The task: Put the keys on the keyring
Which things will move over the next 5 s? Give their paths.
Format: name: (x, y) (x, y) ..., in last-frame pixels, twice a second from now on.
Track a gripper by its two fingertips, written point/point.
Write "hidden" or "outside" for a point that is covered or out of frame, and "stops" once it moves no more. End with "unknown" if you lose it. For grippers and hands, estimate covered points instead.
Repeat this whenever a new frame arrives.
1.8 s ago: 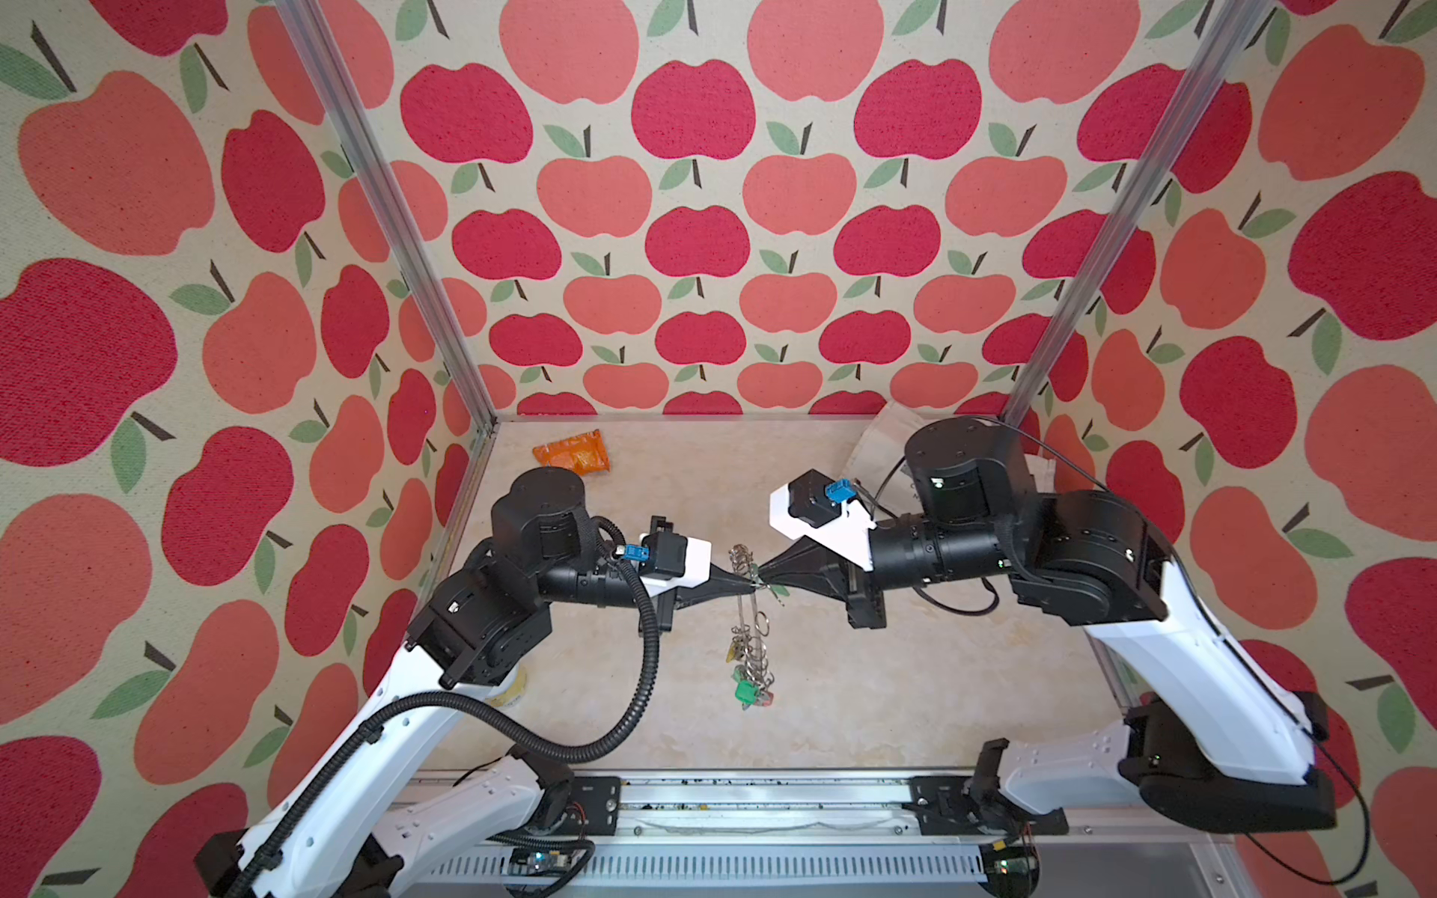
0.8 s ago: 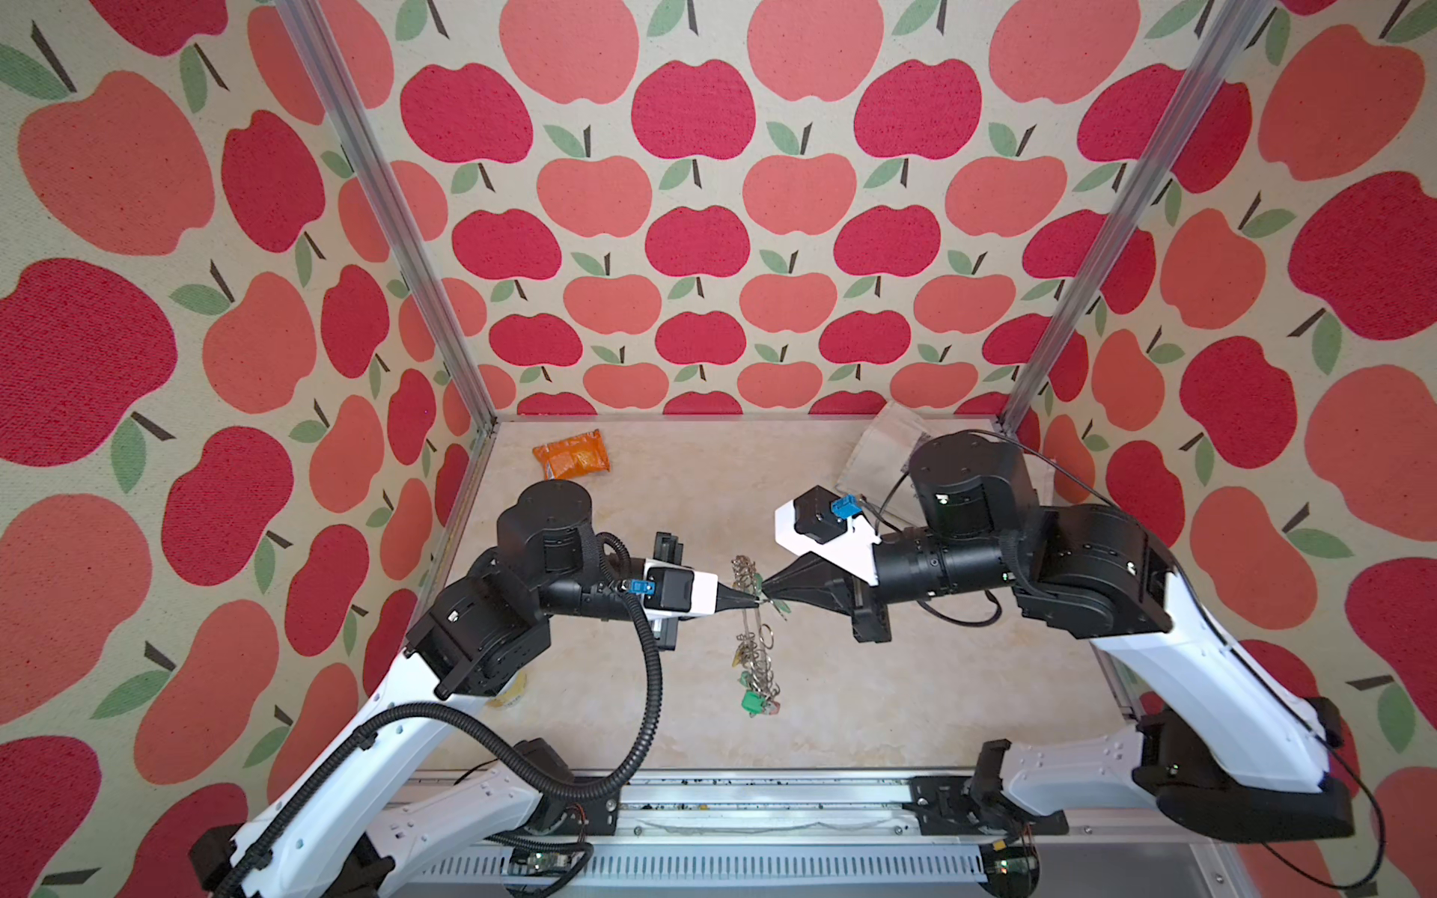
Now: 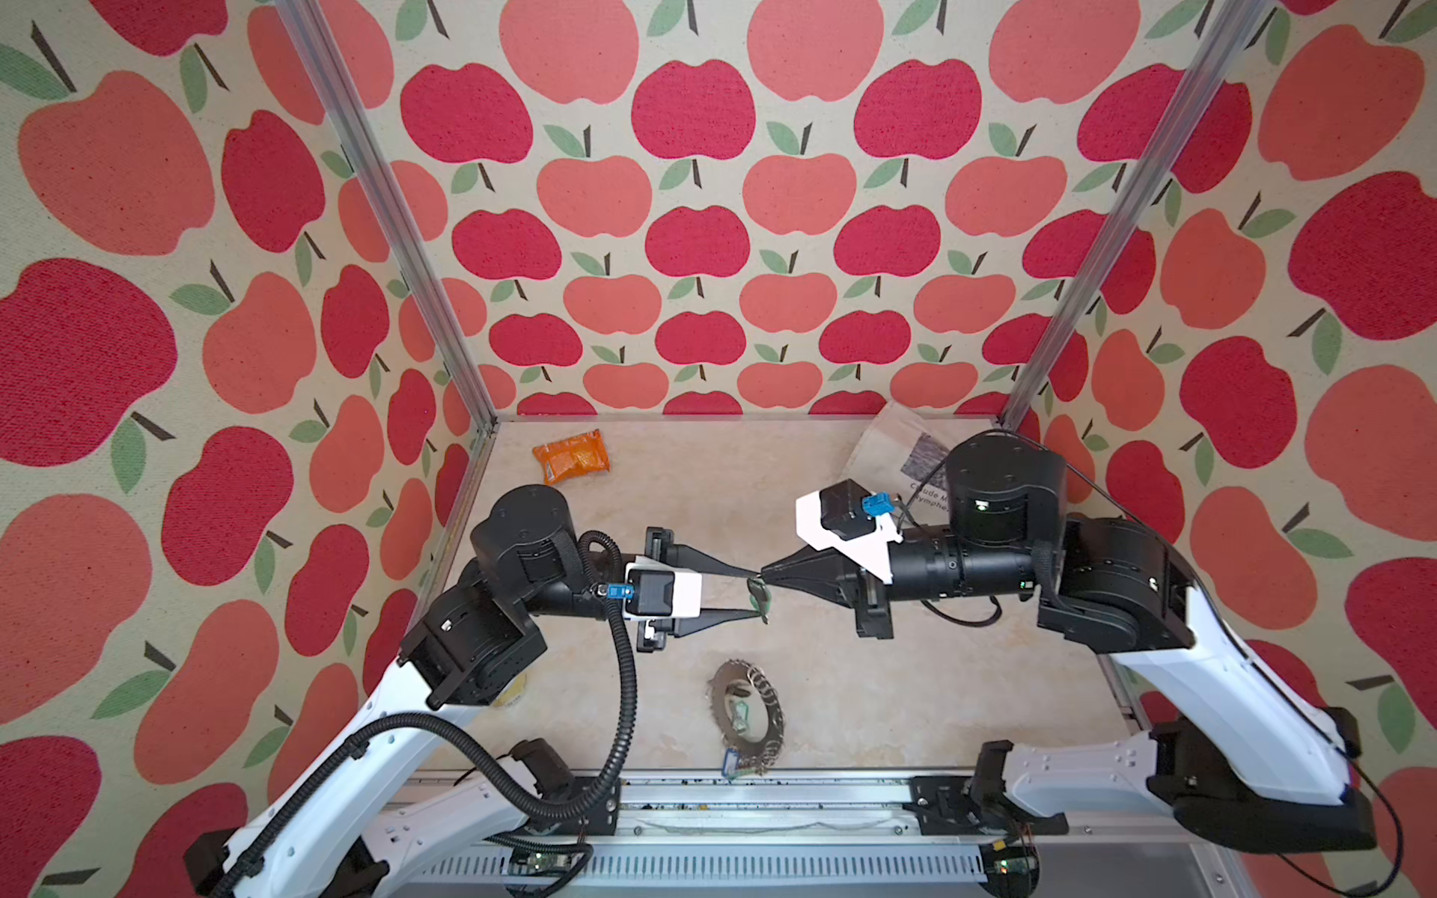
large metal keyring with tagged keys: (748, 712) (754, 721) (757, 725) (757, 725) (757, 725) (753, 701) (749, 680) stops
key with green tag: (759, 595) (801, 609) (840, 641) (864, 674) (869, 685) stops
left gripper: (757, 575)/(761, 615) (729, 549)/(752, 591) (733, 585)/(753, 610) (753, 646)/(766, 653) (758, 688)/(774, 685) (734, 682)/(749, 680) (719, 656)/(732, 660) stops
right gripper: (761, 570)/(761, 577) (804, 591)/(806, 598) (841, 628)/(843, 634) (865, 659)/(868, 669) (871, 657)/(876, 675) (863, 645)/(873, 670) (824, 646)/(839, 669) (793, 655)/(805, 671) (790, 663)/(798, 673) stops

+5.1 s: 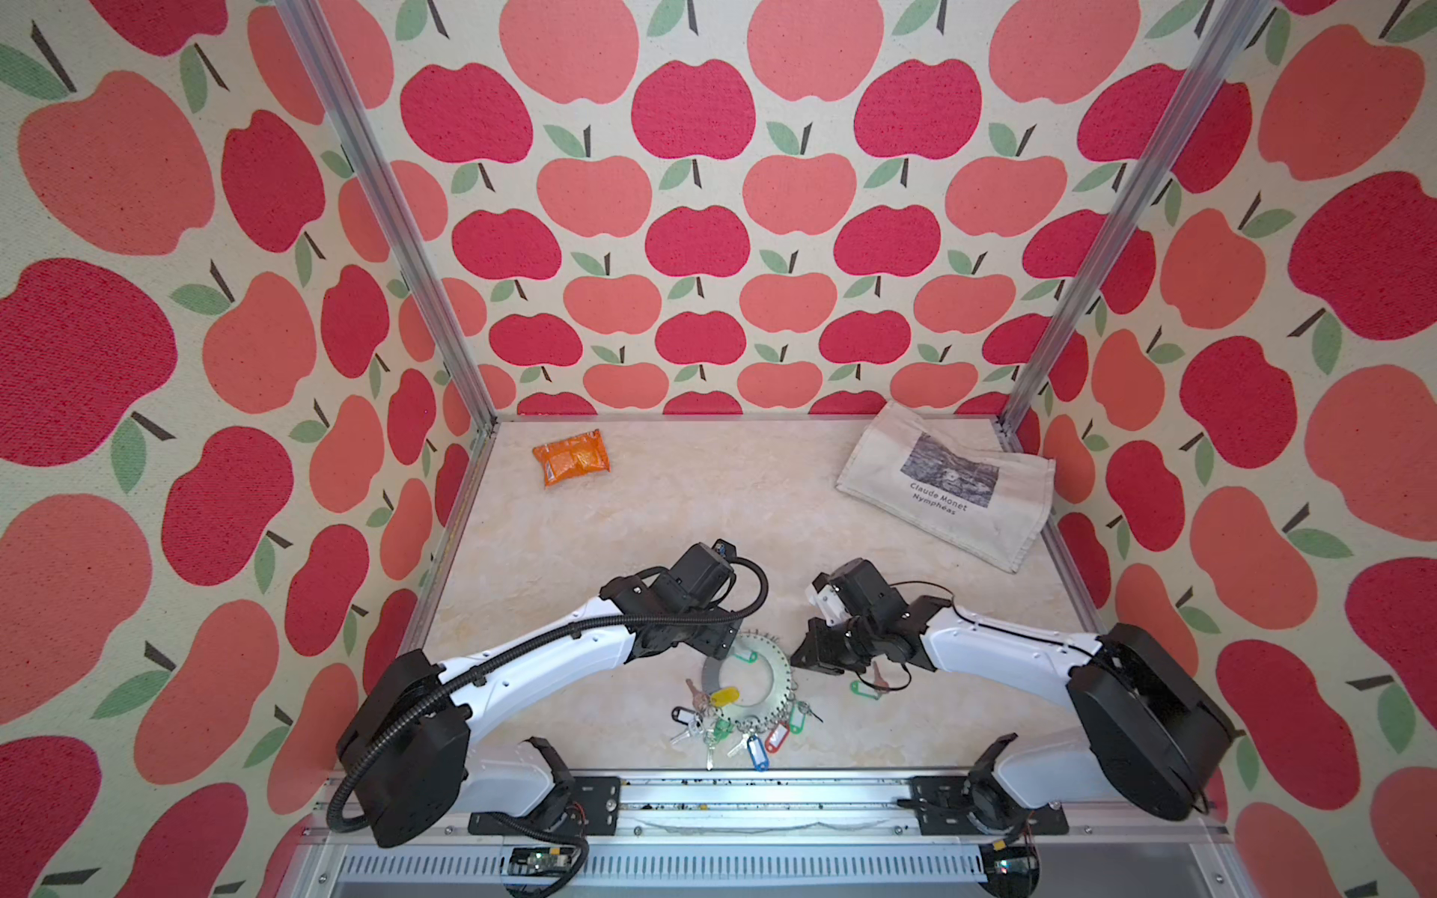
large metal keyring with tagged keys: (748, 682) (779, 624) (787, 618) (773, 597) (784, 593) (792, 603) (786, 594) (783, 635) (763, 636) stops
left gripper: (710, 649)/(723, 653) (732, 561)/(750, 584) (756, 523)/(776, 558) (775, 521)/(784, 555) (788, 521)/(791, 546) (796, 530)/(796, 540) (792, 547)/(792, 554) (784, 573)/(784, 580) (772, 577)/(772, 584) stops
right gripper: (790, 658)/(793, 665) (793, 595)/(793, 602) (799, 565)/(799, 572) (799, 539)/(799, 546) (799, 533)/(799, 539) (799, 530)/(799, 537) (808, 527)/(801, 565) (818, 529)/(810, 575) (791, 552)/(789, 588) (778, 567)/(779, 588) (774, 577)/(775, 587)

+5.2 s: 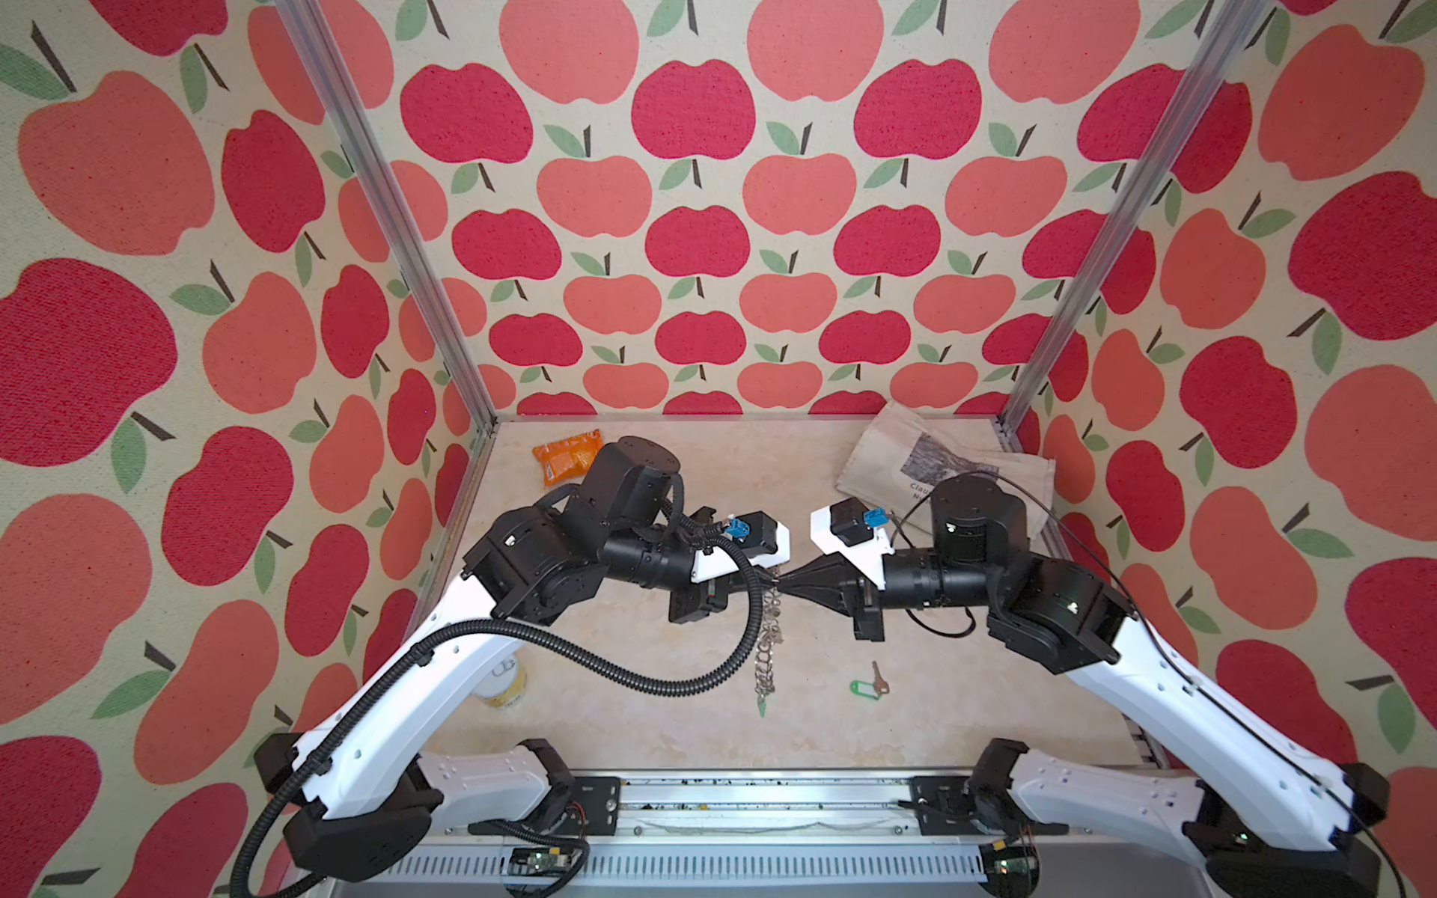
large metal keyring with tagged keys: (766, 635) (799, 606) (792, 606) (776, 599) (803, 592) stops
left gripper: (772, 577)/(772, 584) (757, 521)/(766, 568) (779, 517)/(783, 547) (794, 518)/(795, 540) stops
right gripper: (775, 579)/(775, 586) (795, 555)/(795, 561) (800, 540)/(800, 546) stops

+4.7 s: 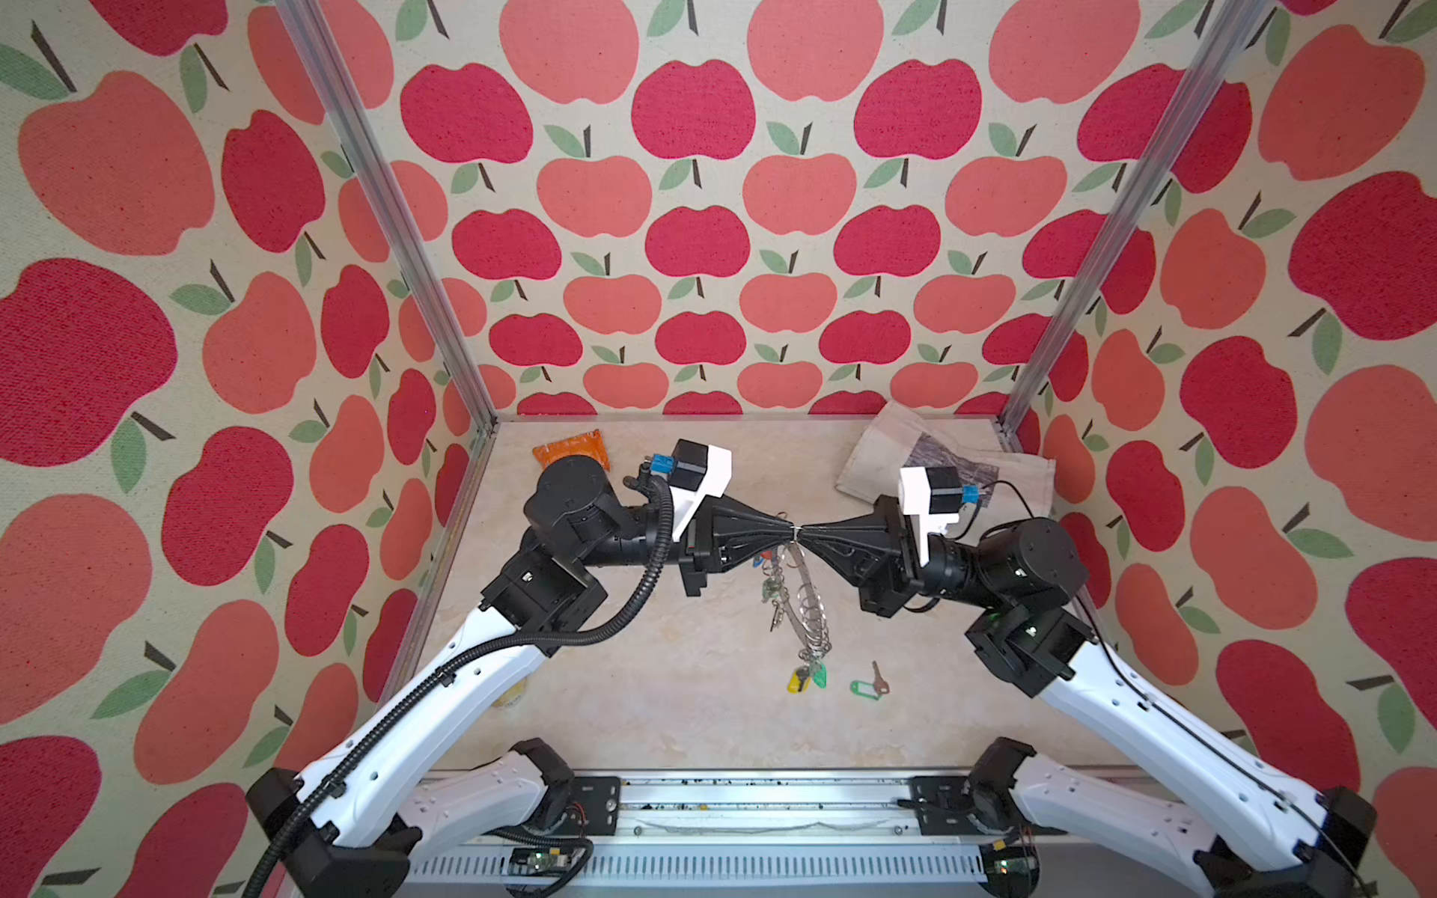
large metal keyring with tagged keys: (797, 595) (795, 595) (792, 595) (781, 599) (770, 618) (764, 628) (768, 630) (776, 632) (769, 632) (772, 631) (783, 628)
left gripper: (795, 528)/(795, 534) (795, 528)/(795, 535) (795, 529)/(795, 536) (786, 541)/(786, 547) (771, 569)/(771, 576) (774, 584)/(774, 590) (777, 583)/(777, 589) (777, 581)/(777, 588) (777, 580)/(777, 587) (779, 570)/(779, 587) (784, 563)/(784, 586)
right gripper: (797, 530)/(797, 537) (797, 530)/(797, 537) (797, 530)/(797, 537) (808, 532)/(806, 551) (821, 540)/(815, 578) (810, 552)/(805, 592) (794, 565)/(789, 594) (783, 575)/(780, 592) (779, 580)/(779, 589) (785, 578)/(785, 585) (790, 575)/(790, 581)

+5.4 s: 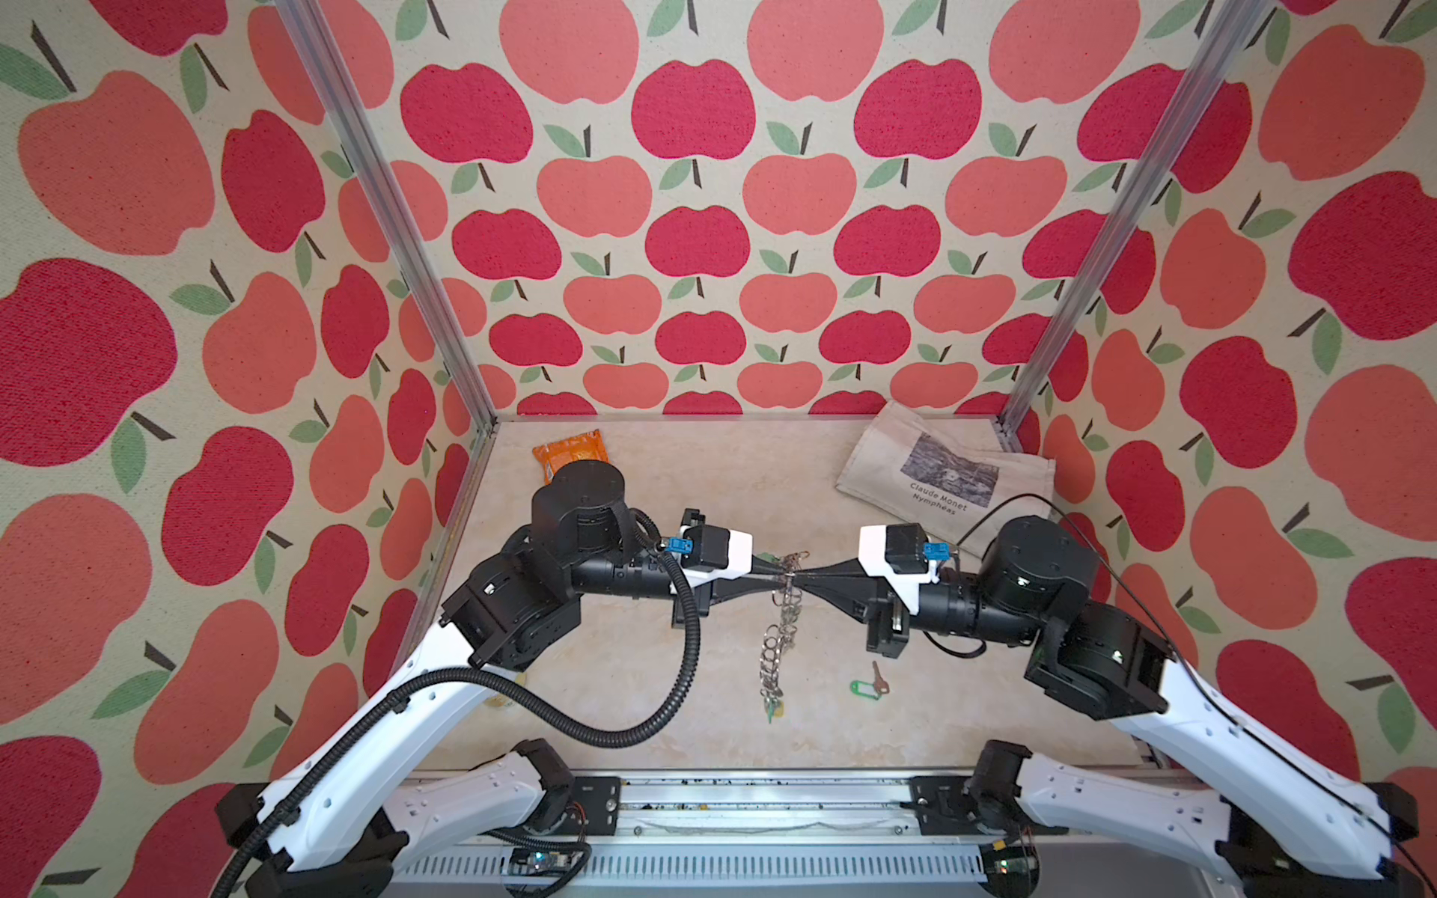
large metal keyring with tagged keys: (781, 626) (771, 630) (775, 629) (782, 625) (777, 628) (772, 631) (768, 624) (763, 613) (758, 602) (755, 610) (751, 611)
left gripper: (788, 568)/(788, 581) (788, 574)/(788, 581) (784, 577)/(784, 584) (779, 577)/(779, 584) (778, 578)/(778, 585) (777, 579)/(777, 586) (772, 573)/(772, 579) (766, 564)/(766, 571) (760, 556)/(760, 563) (752, 559)/(752, 565) (748, 560)/(748, 567)
right gripper: (790, 575)/(790, 581) (793, 570)/(792, 586) (794, 563)/(792, 594) (789, 571)/(787, 601) (786, 578)/(785, 605) (784, 586)/(784, 608) (794, 581)/(791, 605) (807, 578)/(800, 607) (819, 575)/(809, 608) (864, 612)/(850, 633) (873, 676)/(869, 697)

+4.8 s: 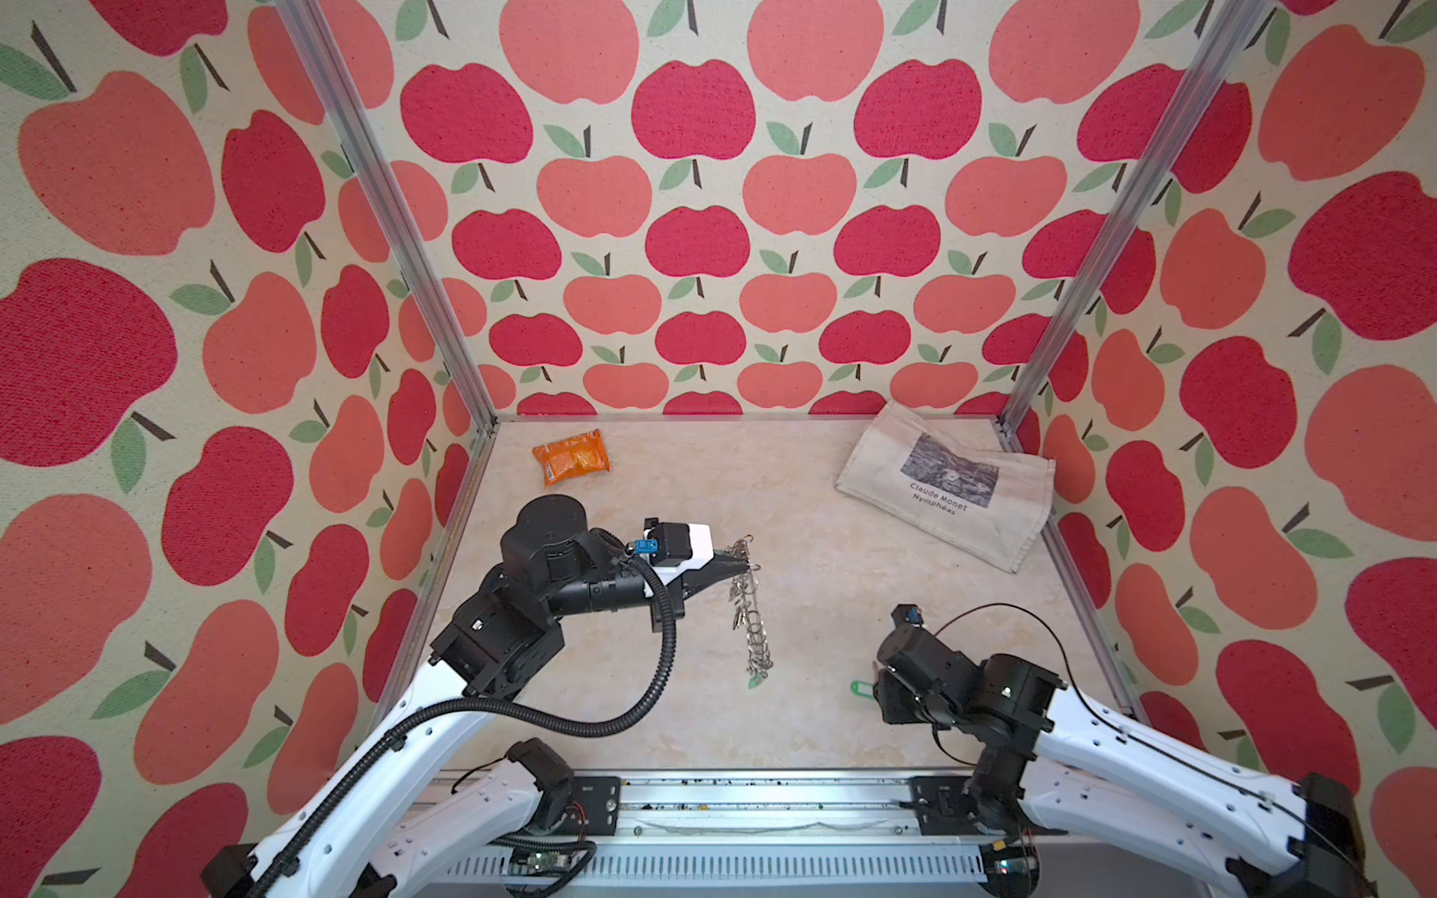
left gripper: (748, 561)/(748, 568) (748, 559)/(748, 566) (748, 559)/(748, 566) (744, 559)/(744, 566) (736, 561)/(736, 568) (724, 558)/(724, 564) stops
right gripper: (880, 671)/(876, 694) (862, 682)/(860, 703) (845, 684)/(844, 704) (826, 671)/(830, 691) (826, 692)/(829, 711) (828, 682)/(833, 700) (844, 681)/(849, 699) (838, 690)/(842, 708) (853, 685)/(855, 703) (858, 680)/(861, 697) (848, 674)/(851, 688)

